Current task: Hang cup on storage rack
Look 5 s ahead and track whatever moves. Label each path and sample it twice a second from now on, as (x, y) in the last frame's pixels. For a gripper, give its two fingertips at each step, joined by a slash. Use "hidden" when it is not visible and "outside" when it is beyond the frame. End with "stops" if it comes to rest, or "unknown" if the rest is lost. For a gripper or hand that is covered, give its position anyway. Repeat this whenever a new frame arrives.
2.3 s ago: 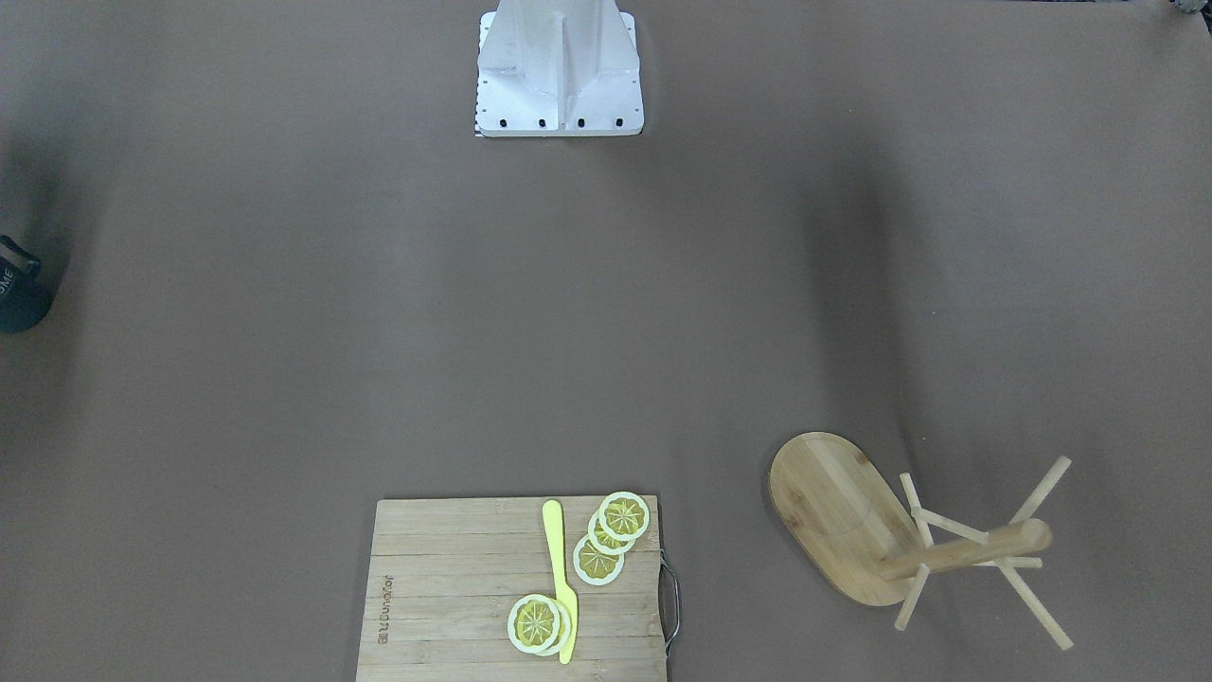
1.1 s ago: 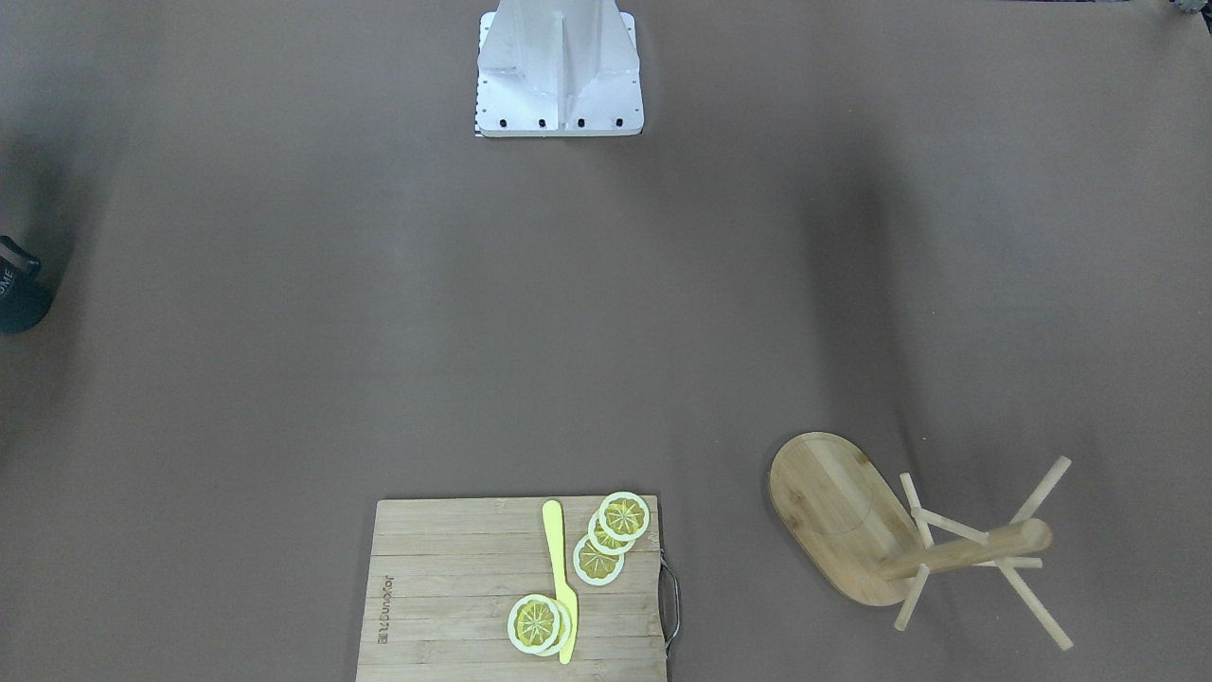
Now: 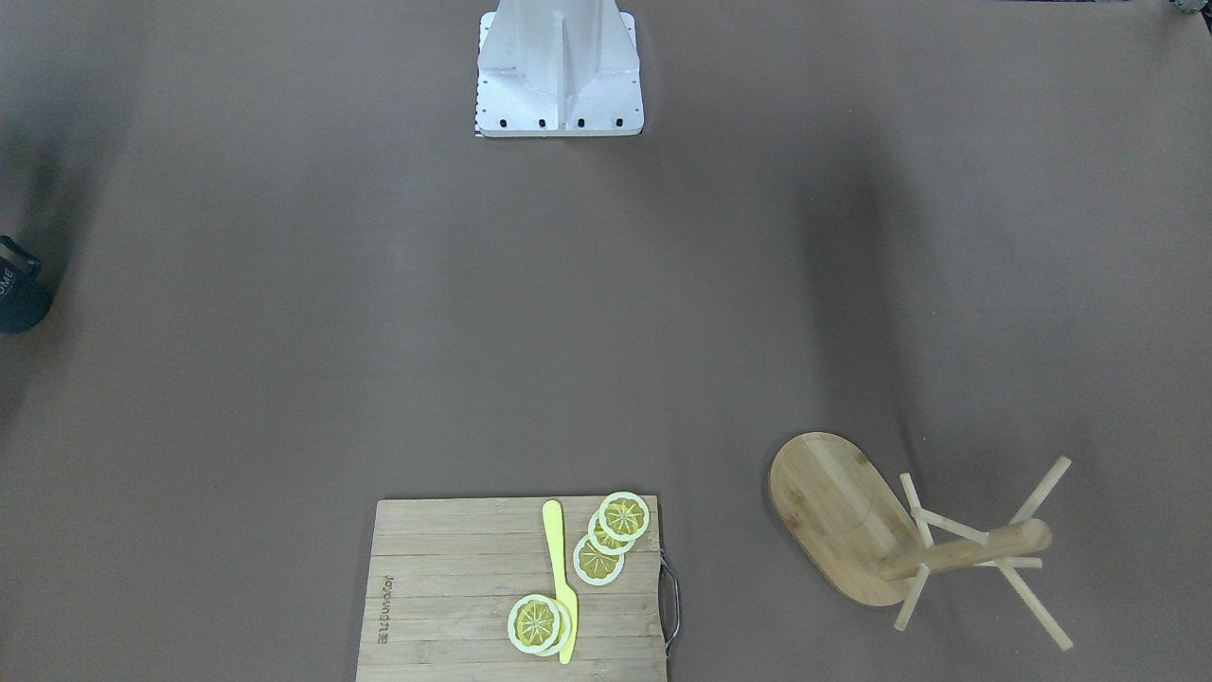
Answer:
dark teal mug: (15, 292) (15, 292) (15, 292) (15, 292) (17, 294) (46, 292) (214, 268) (381, 245) (460, 244) (529, 246) (539, 248)
robot's right gripper: outside outside outside outside outside outside (70, 278)/(66, 279) (325, 247)/(321, 247) (450, 233)/(446, 233) (497, 243)/(494, 243) (508, 239)/(504, 239)

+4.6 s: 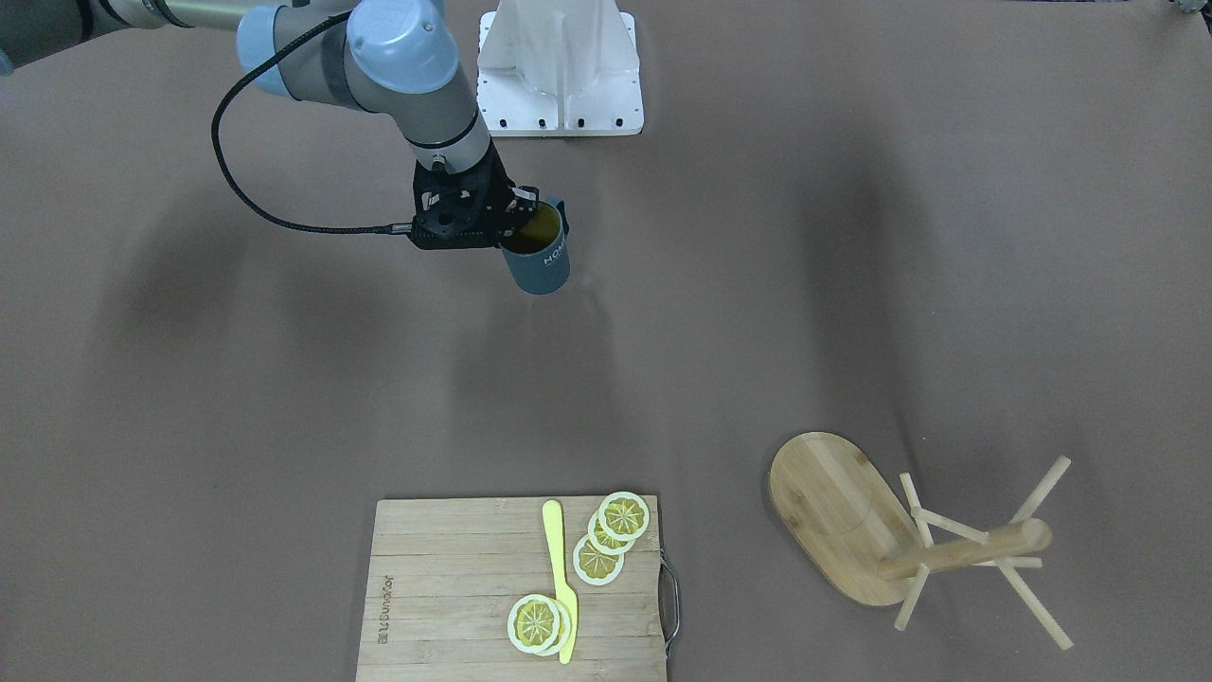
robot's left gripper: outside/(1202, 231) outside/(1202, 231) outside/(1202, 231) outside/(1188, 226) outside/(1184, 227) outside/(1157, 235) (1156, 287)/(1083, 239) (1054, 301)/(982, 247) (914, 291)/(854, 231) (791, 272)/(742, 212) (692, 250)/(648, 195)
robot's right gripper: (500, 243)/(496, 243) (508, 239)/(504, 239) (508, 242)/(502, 242) (524, 228)/(487, 230) (504, 222)/(434, 226) (479, 228)/(408, 231) (431, 235)/(359, 235) (354, 259)/(280, 257) (292, 277)/(215, 275) (218, 293)/(136, 292) (102, 313)/(13, 318)

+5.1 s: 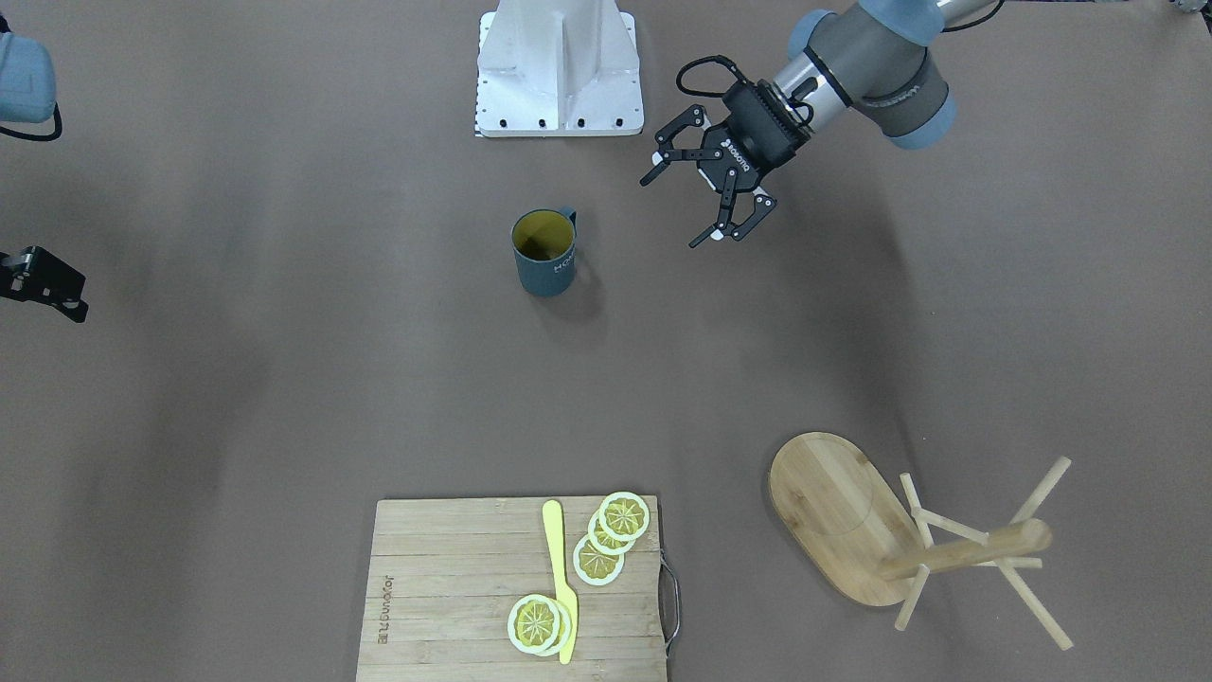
robot's left gripper: (678, 245)/(634, 191) (646, 231)/(601, 184) (615, 211)/(570, 167) (606, 217)/(562, 176) (583, 223)/(540, 182) (581, 227)/(539, 187) (582, 233)/(541, 196) (577, 236)/(540, 203) (563, 231)/(542, 212) (547, 219)/(537, 209) (542, 212)/(532, 201)
robot's right gripper: (81, 316)/outside (62, 318)/outside (56, 319)/outside (50, 321)/outside (49, 323)/outside (51, 323)/outside (50, 324)/outside (39, 326)/outside (3, 329)/outside outside outside

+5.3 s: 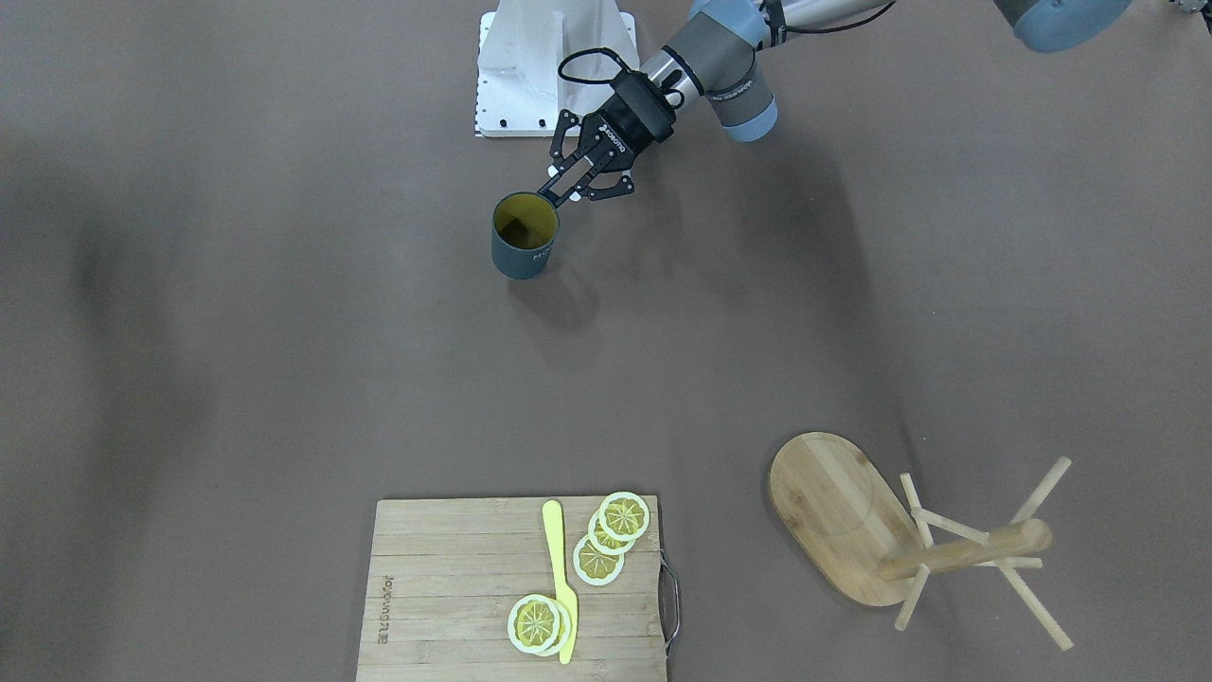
dark teal mug: (525, 235) (584, 269) (644, 303) (708, 335) (762, 370) (807, 407) (849, 442) (881, 474) (899, 491) (914, 505) (919, 511)
robot's left gripper: (550, 225)/(541, 214) (599, 264)/(590, 252) (663, 273)/(655, 262) (754, 303)/(749, 295) (796, 324)/(796, 321) (832, 355)/(838, 358) (884, 390)/(897, 396) (908, 414)/(924, 421) (913, 425)/(929, 432) (934, 441)/(953, 449) (941, 450)/(960, 459)

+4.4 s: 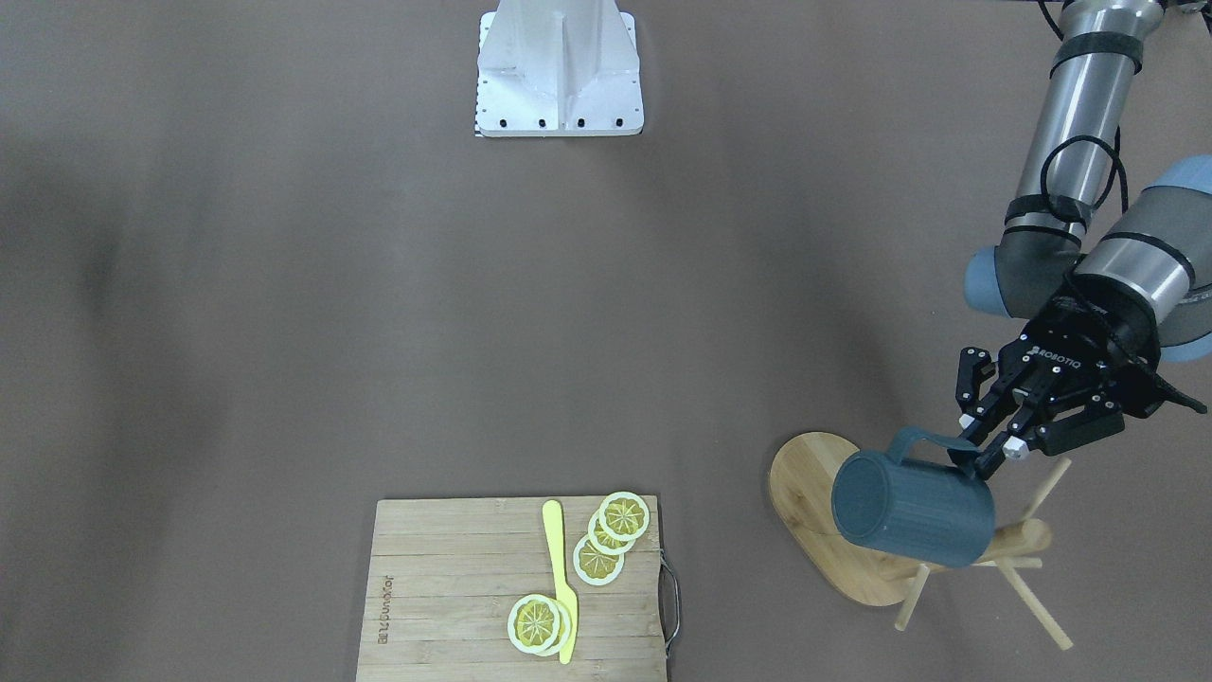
robot's left gripper: (931, 438)/(950, 447) (940, 449)/(959, 458) (942, 453)/(961, 463) (940, 452)/(959, 462) (935, 448)/(961, 462) (926, 439)/(966, 459) (926, 397)/(979, 419) (938, 376)/(983, 384) (962, 368)/(992, 358) (988, 365)/(996, 341) (1026, 373)/(1011, 346)

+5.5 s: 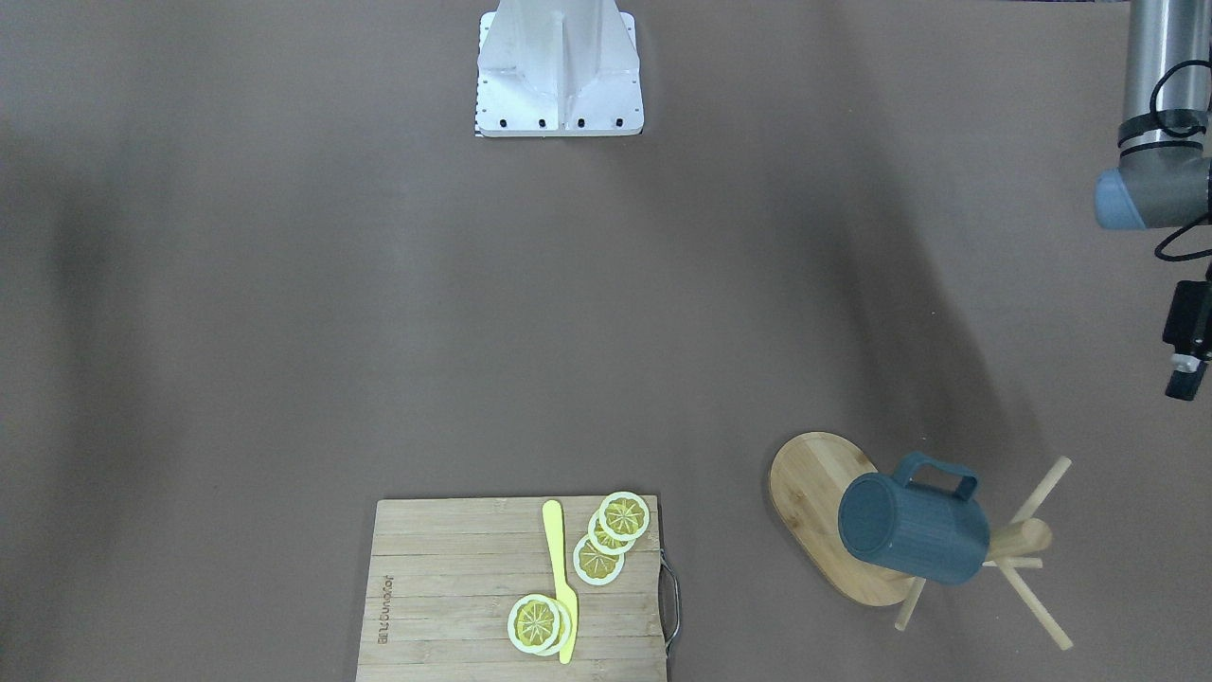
robot's left gripper: (1182, 399)/(1141, 381) outside/(1209, 357) outside/(1196, 316) outside/(1172, 278) (1206, 269)/(1163, 262) (1194, 259)/(1153, 254) (1192, 251)/(1151, 246) (1192, 247)/(1151, 243) outside/(1168, 245) outside/(1169, 243) outside/(1163, 226)

